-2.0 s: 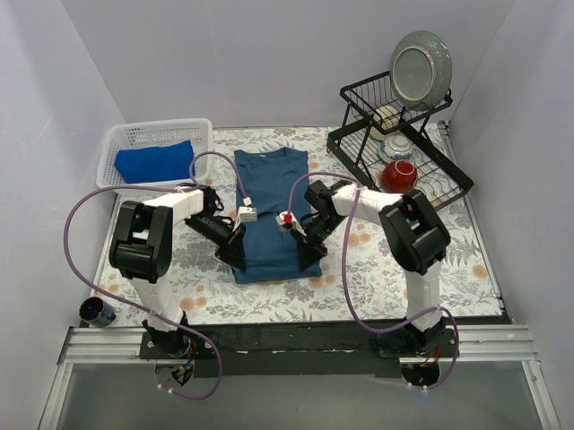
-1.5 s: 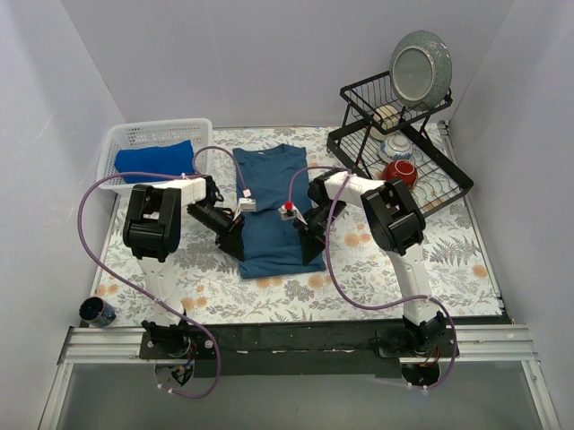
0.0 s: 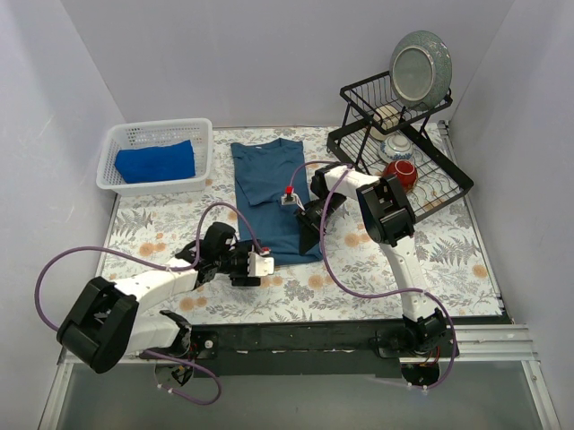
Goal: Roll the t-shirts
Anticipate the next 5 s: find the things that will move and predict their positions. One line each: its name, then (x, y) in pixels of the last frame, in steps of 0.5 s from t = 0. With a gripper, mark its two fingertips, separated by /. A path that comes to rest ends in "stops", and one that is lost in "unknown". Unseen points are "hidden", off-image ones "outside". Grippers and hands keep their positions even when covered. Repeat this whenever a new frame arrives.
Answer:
dark teal t-shirt: (274, 202) (273, 201) (272, 200) (272, 198) (270, 195) (269, 193) (274, 198) (283, 226) stops
robot's left gripper: (258, 254)/(258, 277) (260, 255)/(260, 267) (259, 253)/(260, 258) (261, 250)/(261, 254) (255, 243)/(257, 258) (258, 246)/(261, 266) (256, 243)/(257, 247) (258, 273)/(258, 275) (259, 271)/(259, 272) (249, 257)/(250, 266) (262, 258)/(261, 282)
robot's right gripper: (299, 254)/(299, 253) (312, 244)/(310, 229) (304, 266)/(303, 235) (299, 264)/(299, 235) (294, 241)/(294, 239) (294, 241)/(294, 239) (297, 252)/(297, 251) (306, 276)/(305, 275) (306, 275)/(305, 274) (303, 272)/(303, 271) (302, 270)/(302, 270)

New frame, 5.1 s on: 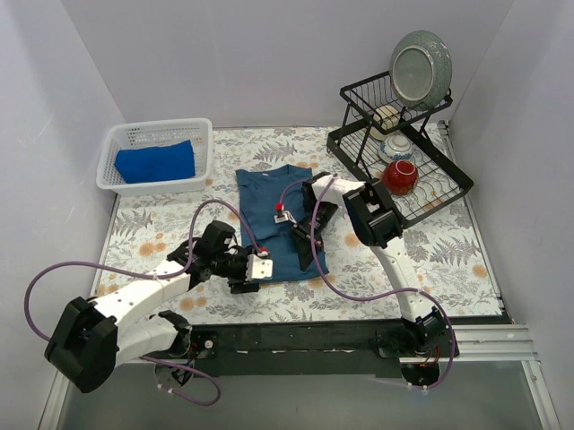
dark teal t-shirt: (280, 225) (280, 225) (285, 222) (282, 221) (281, 221) (278, 218) (281, 225) (282, 243) stops
robot's left gripper: (262, 265)/(261, 287) (265, 270)/(263, 288) (273, 267)/(273, 271) (273, 266)/(273, 269) (271, 262)/(271, 267) (267, 259)/(270, 280) (266, 261)/(267, 264) (262, 284)/(262, 286) (263, 276)/(263, 280) (255, 251)/(255, 273) (267, 271)/(265, 291)
robot's right gripper: (302, 270)/(302, 270) (302, 269)/(302, 269) (331, 249)/(332, 230) (314, 276)/(308, 246) (305, 264)/(303, 254) (300, 258)/(299, 255) (300, 262)/(300, 259) (302, 285)/(301, 283) (304, 283)/(304, 282) (305, 278)/(306, 277) (305, 276)/(306, 276)

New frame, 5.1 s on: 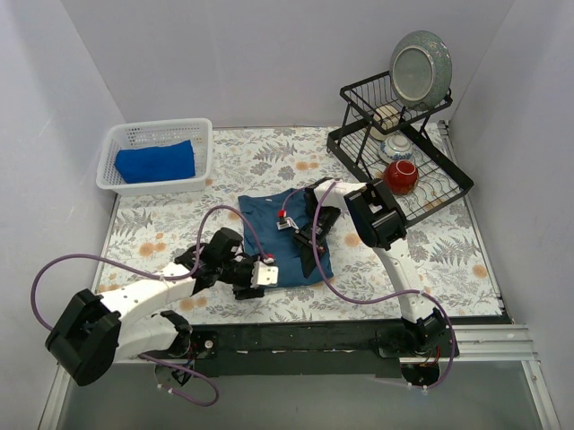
dark teal t-shirt: (284, 240) (287, 237) (286, 239) (282, 241) (282, 239) (280, 237) (283, 242) (286, 255) (285, 257) (283, 255) (285, 252)
robot's left gripper: (266, 276)/(265, 295) (270, 274)/(270, 280) (272, 276)/(272, 280) (269, 275)/(269, 279) (267, 267)/(268, 276) (268, 266)/(268, 287) (268, 267)/(269, 271) (269, 275)/(269, 278) (266, 281)/(266, 283) (254, 253)/(257, 261) (269, 275)/(268, 293)
robot's right gripper: (305, 276)/(306, 276) (306, 271)/(308, 272) (332, 273)/(328, 247) (314, 287)/(307, 257) (307, 274)/(305, 265) (301, 269)/(300, 268) (305, 271)/(304, 269) (310, 280)/(309, 279) (306, 280)/(305, 279) (303, 273)/(303, 273) (304, 270)/(305, 270)

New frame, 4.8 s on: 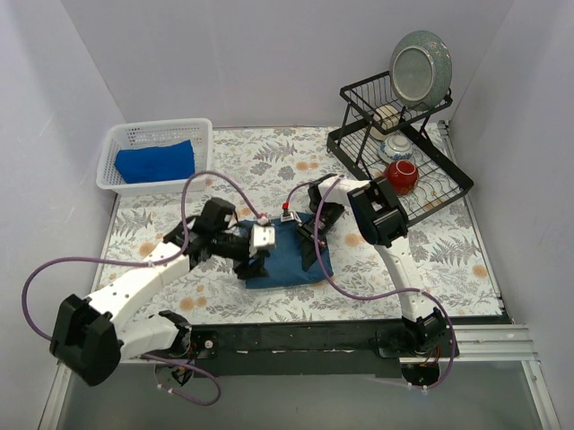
dark teal t-shirt: (285, 252) (286, 251) (287, 251) (289, 250) (283, 251) (278, 250) (279, 248) (282, 252) (283, 264) (279, 264) (277, 260)
robot's left gripper: (269, 255)/(270, 274) (267, 276)/(267, 294) (270, 281)/(269, 285) (273, 281)/(273, 285) (270, 280)/(270, 282) (266, 271)/(266, 276) (261, 267)/(263, 289) (265, 271)/(265, 274) (262, 278)/(262, 280) (258, 274)/(258, 274) (247, 256)/(249, 259)
robot's right gripper: (304, 270)/(304, 270) (304, 270)/(305, 270) (303, 262)/(306, 266) (330, 252)/(327, 224) (315, 289)/(305, 260) (300, 268)/(300, 268) (297, 268)/(297, 268) (300, 269)/(300, 269) (304, 275)/(304, 275) (299, 272)/(299, 272) (294, 264)/(294, 264)

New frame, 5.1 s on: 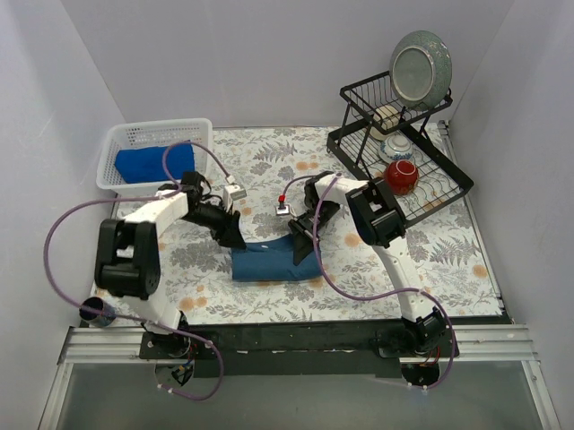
dark teal t-shirt: (277, 260) (277, 260) (278, 260) (282, 261) (279, 273) (278, 272) (282, 268) (282, 271) (277, 270) stops
robot's left gripper: (243, 240)/(247, 247) (259, 265)/(260, 286) (257, 265)/(258, 282) (263, 274)/(262, 278) (262, 283)/(263, 286) (261, 281)/(262, 284) (261, 263)/(262, 266) (258, 274)/(259, 276) (248, 267)/(249, 272) (257, 225)/(259, 248) (274, 259)/(273, 281)
robot's right gripper: (295, 264)/(295, 264) (295, 264)/(295, 264) (295, 264)/(295, 264) (321, 254)/(323, 240) (316, 285)/(310, 254) (307, 285)/(302, 256) (308, 262)/(306, 256) (309, 277)/(307, 272) (302, 272)/(300, 269) (300, 270)/(300, 269) (298, 269)/(299, 268)

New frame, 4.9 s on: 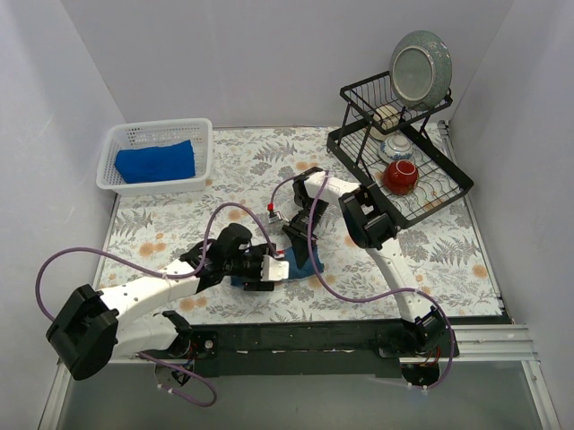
dark teal t-shirt: (277, 267) (277, 267) (277, 265) (276, 255) (245, 232) (193, 178) (161, 147) (157, 160) (153, 172) (153, 177) (151, 179)
white plastic basket: (156, 156) (156, 156) (156, 156) (156, 156) (156, 156) (156, 156) (156, 156) (155, 158) (154, 161) (153, 166) (153, 168)
robot's left gripper: (273, 260)/(272, 282) (279, 258)/(279, 280) (284, 260)/(284, 268) (280, 252)/(281, 260) (259, 223)/(260, 231) (165, 122)/(170, 130) (162, 142)/(165, 150) (158, 162)/(160, 170) (158, 168)/(159, 176) (155, 168)/(158, 188) (142, 161)/(147, 183)
robot's right gripper: (298, 269)/(299, 268) (298, 268)/(299, 268) (298, 267)/(300, 267) (322, 245)/(325, 239) (346, 242)/(350, 226) (348, 240)/(352, 223) (358, 250)/(364, 235) (368, 256)/(376, 241) (370, 256)/(378, 242) (371, 255)/(379, 242) (370, 248)/(379, 236)

